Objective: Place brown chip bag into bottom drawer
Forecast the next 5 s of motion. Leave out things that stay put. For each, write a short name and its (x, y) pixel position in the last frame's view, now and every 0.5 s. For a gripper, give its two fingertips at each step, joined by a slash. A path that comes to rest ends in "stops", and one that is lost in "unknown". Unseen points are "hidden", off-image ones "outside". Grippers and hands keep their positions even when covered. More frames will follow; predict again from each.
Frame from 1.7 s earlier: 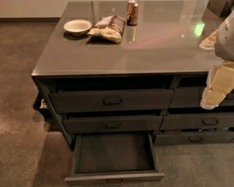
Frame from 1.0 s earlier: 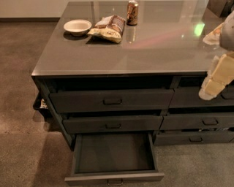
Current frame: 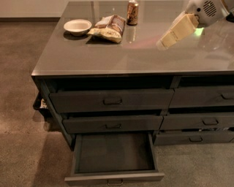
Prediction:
robot gripper: (160, 46)/(173, 24) (152, 44)/(168, 23) (138, 36)/(155, 18) (122, 25)/(139, 11) (106, 17)/(127, 8) (98, 23)/(133, 16) (96, 26)/(136, 20) (98, 28)/(137, 24) (100, 32)/(137, 31) (100, 34)/(135, 34) (98, 34)/(133, 35)

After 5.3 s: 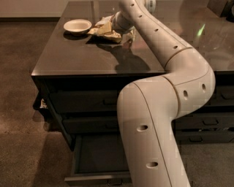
brown chip bag: (109, 29) (108, 29) (107, 29) (107, 29) (106, 28) (115, 27) (127, 22) (138, 21) (148, 22) (158, 26) (167, 34)
robot gripper: (98, 34)/(132, 35) (97, 35)/(128, 35) (101, 35)/(120, 34) (104, 36)/(116, 33) (106, 35)/(112, 33) (115, 31)/(120, 29) (126, 25)/(131, 22) (138, 23)/(143, 19) (148, 23)/(153, 20) (158, 27)/(162, 22) (167, 35)/(170, 29)

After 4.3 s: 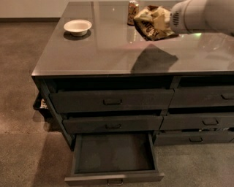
brown chip bag: (155, 23) (164, 31) (172, 40) (178, 48) (177, 58) (169, 64) (152, 84) (130, 112) (112, 129) (103, 138) (105, 141)
robot gripper: (155, 24)/(159, 20) (164, 32)/(168, 27) (173, 41)/(176, 33) (179, 49)/(181, 41) (178, 59)/(181, 50) (170, 64)/(173, 55) (154, 85)/(157, 77) (132, 113)/(135, 107) (114, 130)/(118, 125) (105, 138)/(108, 134) (106, 141)/(110, 136)

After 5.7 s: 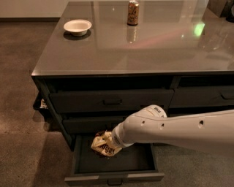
brown chip bag: (107, 144) (111, 142) (116, 141) (118, 145) (119, 148) (116, 149) (112, 150) (110, 151) (108, 152) stops
robot gripper: (107, 142)/(111, 138) (110, 141)/(114, 137) (115, 140)/(118, 136) (117, 143)/(120, 139) (118, 146)/(121, 142) (115, 147)/(118, 143) (111, 147)/(114, 144) (108, 149)/(111, 145) (105, 150)/(110, 145) (104, 151)/(111, 146) (102, 152)/(112, 145)

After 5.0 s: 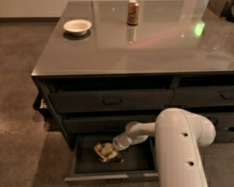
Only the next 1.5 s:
brown chip bag: (108, 152) (113, 152) (114, 152) (115, 152)
robot gripper: (102, 152)/(112, 145) (98, 153)/(119, 142) (99, 152)/(121, 141) (100, 152)/(122, 140)

